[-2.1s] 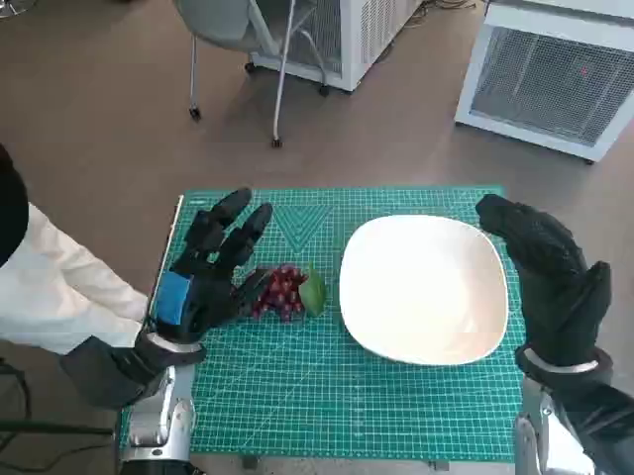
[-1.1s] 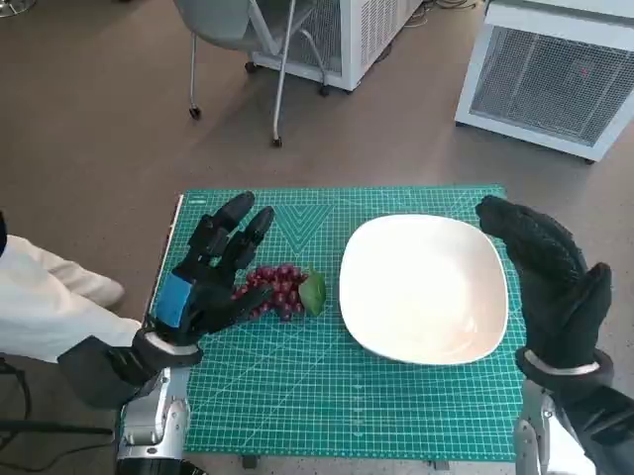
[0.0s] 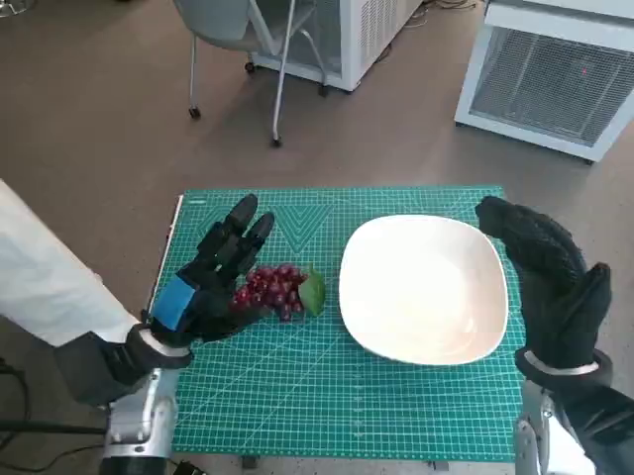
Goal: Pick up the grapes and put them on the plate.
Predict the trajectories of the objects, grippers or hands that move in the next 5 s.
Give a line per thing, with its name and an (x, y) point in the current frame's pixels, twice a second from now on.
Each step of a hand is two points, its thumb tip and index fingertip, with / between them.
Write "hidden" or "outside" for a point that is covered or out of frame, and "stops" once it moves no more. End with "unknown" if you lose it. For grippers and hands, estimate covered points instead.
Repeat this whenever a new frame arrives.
left robot hand: (268, 310)/(253, 198) (260, 316)/(254, 209) (251, 322)/(256, 220) (243, 329)/(258, 231) (260, 326)/(278, 239) (272, 320)/(288, 239) (281, 319)/(295, 241) (286, 319)/(291, 247) stops

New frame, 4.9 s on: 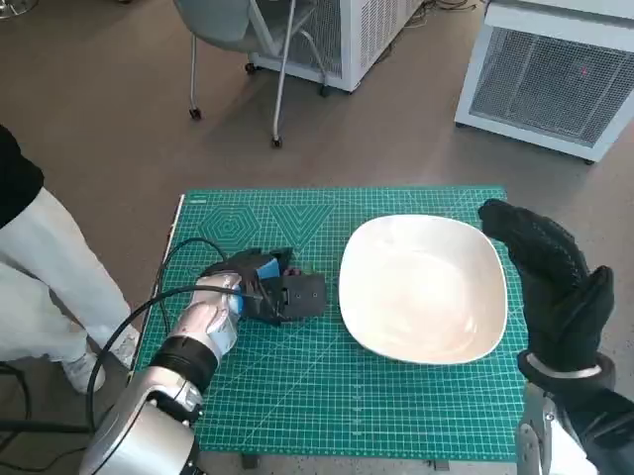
bunch of red grapes with green leaf: (273, 294) (273, 294) (275, 289) (276, 287) (276, 289) (276, 290) (275, 279) (275, 264) (275, 250) (282, 247) (321, 259)
left robot hand: (283, 317)/(291, 251) (280, 313)/(290, 254) (280, 309)/(291, 252) (279, 307)/(291, 254) (279, 305)/(290, 258) (278, 305)/(289, 260) (274, 295)/(287, 247) (270, 283)/(284, 230) (266, 272)/(282, 213) (272, 270)/(289, 208) (308, 282)/(326, 222)

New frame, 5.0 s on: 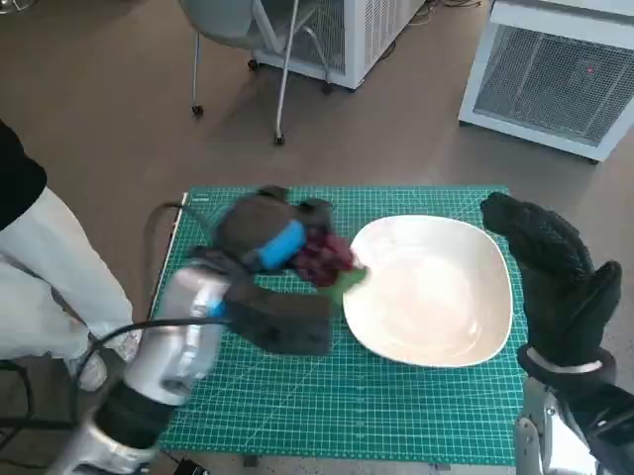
bunch of red grapes with green leaf: (321, 259) (392, 262) (424, 278) (423, 280) (419, 290) (415, 303) (414, 305) (413, 303) stops
left robot hand: (308, 282)/(326, 222) (377, 282)/(404, 219) (410, 295)/(443, 237) (408, 296)/(443, 237) (408, 301)/(443, 241) (408, 306)/(443, 246) (404, 302)/(446, 233) (369, 276)/(404, 201) (317, 241)/(331, 163) (282, 238)/(288, 155) (252, 242)/(252, 155)
right robot hand: (613, 265)/(486, 200) (630, 279)/(501, 207) (632, 283)/(511, 211) (632, 292)/(514, 213) (632, 292)/(512, 213) (631, 289)/(508, 213) (626, 285)/(504, 211) (624, 282)/(500, 208) (623, 279)/(497, 205) (623, 276)/(495, 203) (622, 273)/(494, 202)

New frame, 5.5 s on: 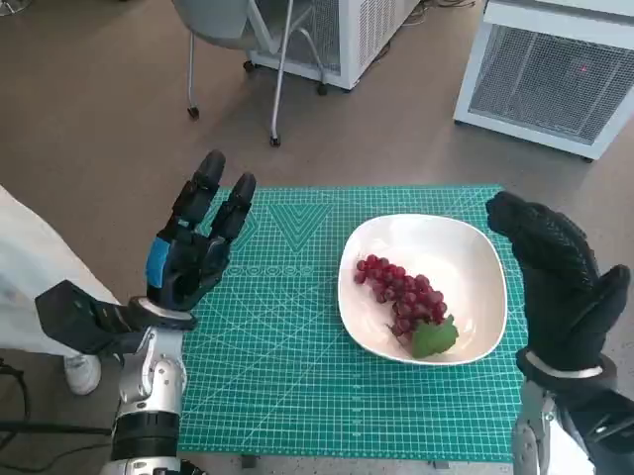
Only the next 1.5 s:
left robot hand: (222, 247)/(217, 155) (236, 252)/(218, 158) (259, 258)/(223, 160) (265, 262)/(226, 158)

